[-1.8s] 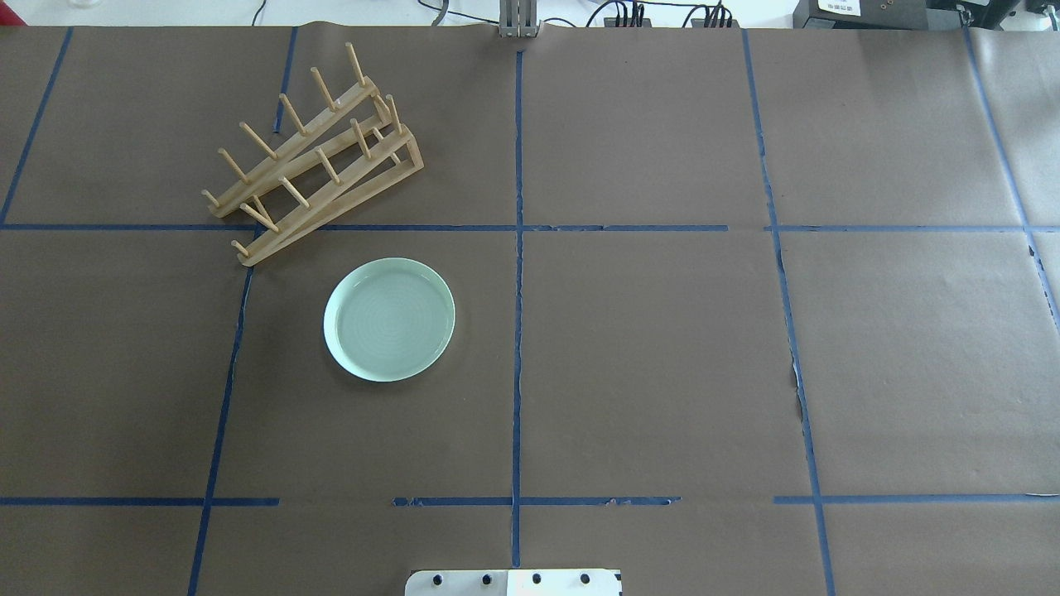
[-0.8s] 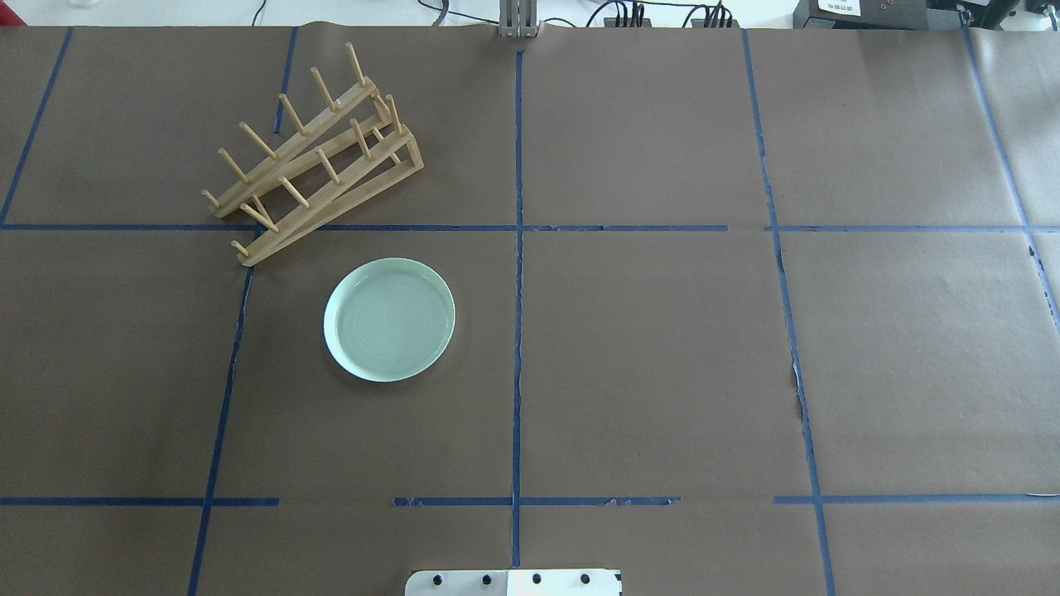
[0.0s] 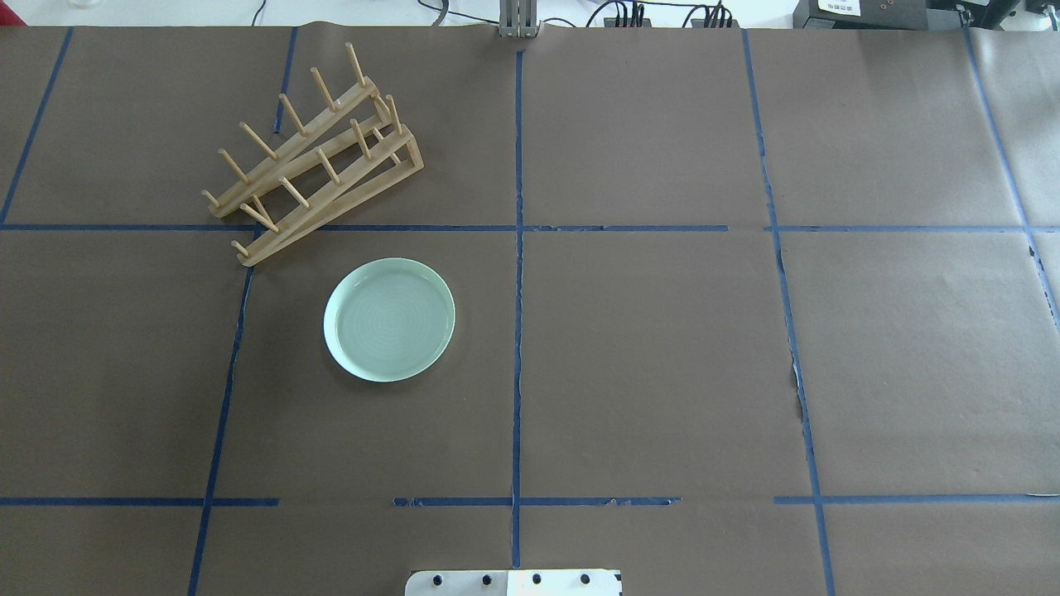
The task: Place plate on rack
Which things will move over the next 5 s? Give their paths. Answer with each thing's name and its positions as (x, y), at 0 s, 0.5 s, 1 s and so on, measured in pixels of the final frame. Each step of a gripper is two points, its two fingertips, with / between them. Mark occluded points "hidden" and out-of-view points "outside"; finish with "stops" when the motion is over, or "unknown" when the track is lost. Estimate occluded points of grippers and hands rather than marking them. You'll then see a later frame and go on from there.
pale green plate: (389, 320) (389, 320) (389, 320) (389, 320) (389, 320) (388, 318) (385, 284) (370, 209) (348, 115) (333, 49) (331, 42)
robot's left gripper: outside (52, 233)/(119, 215) (265, 260)/(328, 235) (387, 286)/(446, 267) (418, 301)/(470, 287) (430, 305)/(462, 298) (445, 287)/(450, 286) (431, 164)/(434, 163) (388, 33)/(390, 31) outside outside

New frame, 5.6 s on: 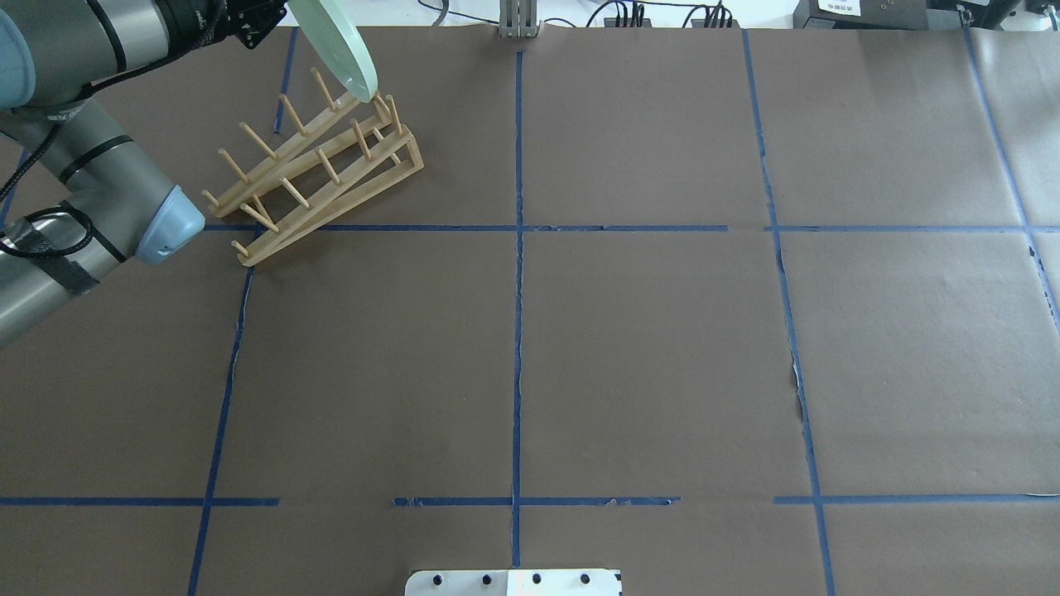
pale green plate: (330, 33) (340, 58) (350, 83) (357, 82) stops
robot's left gripper: outside (329, 5)/(329, 3) (340, 33)/(340, 31) (339, 38)/(340, 34) (317, 46)/(329, 2) (145, 30)/outside outside outside outside outside outside

